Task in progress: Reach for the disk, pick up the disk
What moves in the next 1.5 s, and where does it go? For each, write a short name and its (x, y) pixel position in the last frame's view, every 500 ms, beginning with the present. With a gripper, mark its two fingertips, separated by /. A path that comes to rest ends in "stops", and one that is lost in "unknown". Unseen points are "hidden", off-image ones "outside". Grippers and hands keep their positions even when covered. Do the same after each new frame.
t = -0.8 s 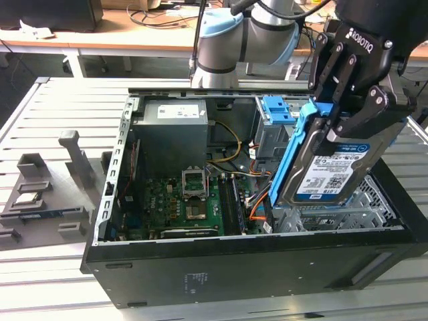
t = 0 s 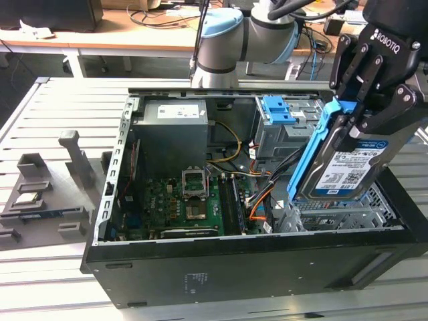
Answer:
hard disk in blue caddy: (354, 152) (358, 152) (362, 152) (364, 152)
black Robotiq gripper: (343, 148)/(342, 138) (347, 149)/(346, 138) (351, 149)/(349, 138) (354, 149)/(352, 138)

